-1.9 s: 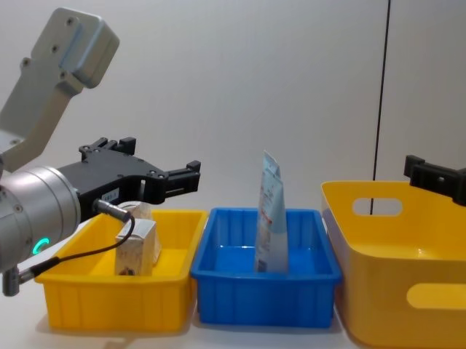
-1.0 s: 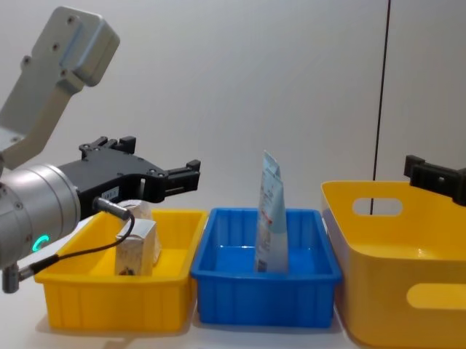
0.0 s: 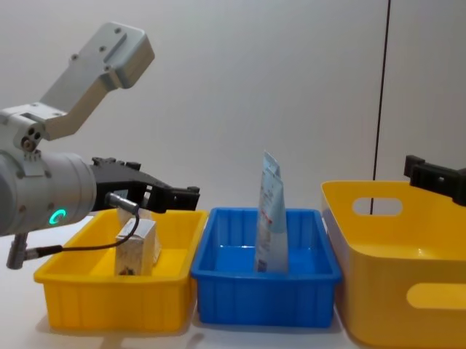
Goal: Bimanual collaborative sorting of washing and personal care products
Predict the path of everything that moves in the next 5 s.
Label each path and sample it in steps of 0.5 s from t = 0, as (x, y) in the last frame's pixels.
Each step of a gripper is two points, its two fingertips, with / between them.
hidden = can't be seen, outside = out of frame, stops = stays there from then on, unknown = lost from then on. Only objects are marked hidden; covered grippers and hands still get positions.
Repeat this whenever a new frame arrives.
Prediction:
white patterned soap box: (135, 254) (135, 254) (135, 254) (135, 254) (135, 254) (135, 254) (135, 254) (135, 254) (132, 254) (126, 249) (118, 213)
left gripper: (194, 197)/(135, 170) (178, 214)/(117, 186) (169, 228)/(108, 203) (163, 237)/(102, 213) (162, 246)/(100, 225) (163, 249)/(100, 230) (158, 252)/(95, 235) (153, 252)/(102, 239) (146, 251)/(114, 242) (140, 242)/(115, 235) (133, 203)/(110, 195)

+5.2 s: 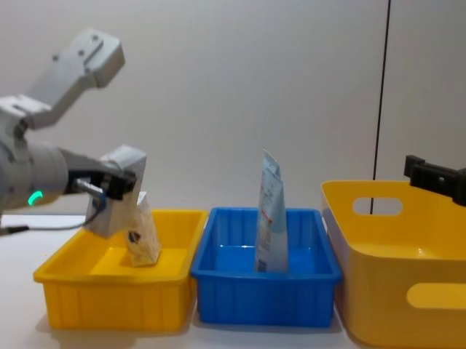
white patterned soap box: (115, 191) (146, 158) (177, 124) (221, 105) (280, 101) (305, 119) (283, 132) (264, 142) (256, 146) (253, 148) (252, 149)
left gripper: (131, 181)/(108, 172) (158, 146)/(135, 134) (185, 110)/(163, 96) (229, 88)/(205, 74) (285, 81)/(260, 67) (309, 100)/(285, 84) (284, 114)/(263, 97) (263, 124)/(245, 105) (254, 128)/(238, 110) (248, 130)/(233, 111) (247, 131)/(232, 112)
right gripper: (409, 166)/(465, 154) (409, 166)/(465, 154) (409, 166)/(465, 154) (409, 166)/(465, 154) (409, 166)/(465, 154) (409, 166)/(465, 154) (409, 166)/(465, 154) (409, 166)/(465, 154) (408, 163)/(465, 152) (404, 157)/(462, 147) (393, 144)/(441, 135)

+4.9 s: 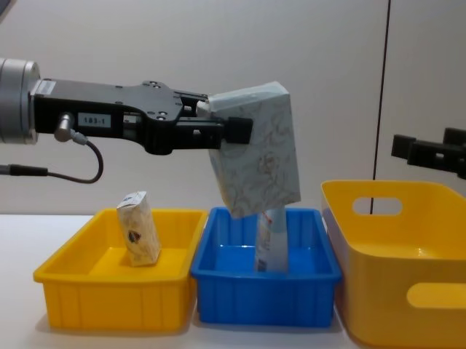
right gripper: (397, 146)/(448, 137) (379, 137)/(414, 127) (369, 136)/(397, 123) (359, 133)/(385, 122) (337, 137)/(355, 126) (313, 144)/(319, 132) (292, 156)/(293, 142) (272, 167)/(271, 148) (254, 166)/(258, 148) (250, 160)/(256, 146) (250, 158)/(256, 145)

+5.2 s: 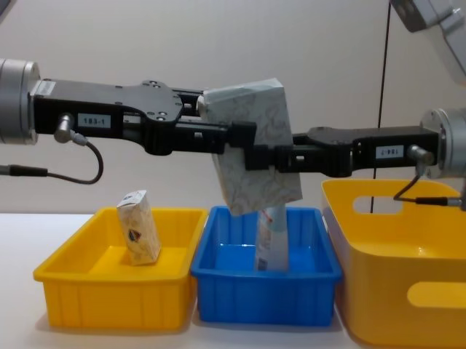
white patterned soap box: (253, 146) (257, 142) (306, 127) (355, 111) (391, 120) (421, 138) (451, 163) (465, 186) (465, 194) (453, 227) (431, 282)
large yellow bin with handle slots: (415, 262) (415, 262) (415, 262) (415, 262) (415, 262) (415, 262) (415, 262) (415, 262) (422, 263) (427, 264) (427, 264)
left gripper: (250, 135)/(232, 108) (253, 144)/(229, 105) stops
right gripper: (250, 157)/(256, 144) (256, 153)/(264, 140) (303, 138)/(312, 127) (350, 122)/(360, 113) (383, 131)/(394, 122) (411, 148)/(424, 139) (438, 172)/(453, 162) (459, 192)/(465, 182) (458, 196)/(465, 186) (434, 185)/(462, 173) (403, 172)/(457, 156)

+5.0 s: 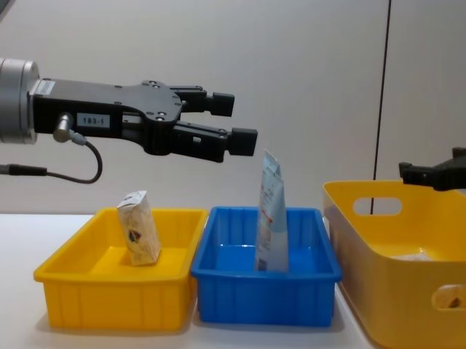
right gripper: (403, 172)/(457, 156) (377, 157)/(429, 145) (338, 158)/(391, 148) (306, 176)/(362, 164) (294, 193)/(352, 178) (285, 206)/(343, 188) (276, 209)/(332, 190) (265, 212)/(318, 192) (255, 214)/(302, 196) (259, 212)/(288, 200) (271, 206)/(283, 201)

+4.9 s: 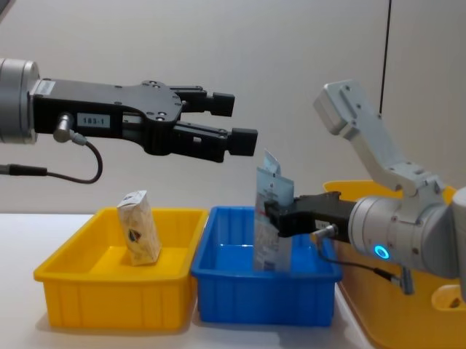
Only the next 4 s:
light blue and white tube: (273, 237) (281, 222) (289, 176) (321, 140) (362, 155) (382, 206) (397, 241) (411, 272) (422, 296)
right gripper: (269, 210)/(281, 204) (280, 190)/(290, 185) (290, 144)/(300, 140) (323, 109)/(334, 105) (366, 110)/(380, 106) (385, 129)/(405, 123) (387, 133)/(421, 126) (386, 133)/(435, 125) (384, 133)/(446, 124)

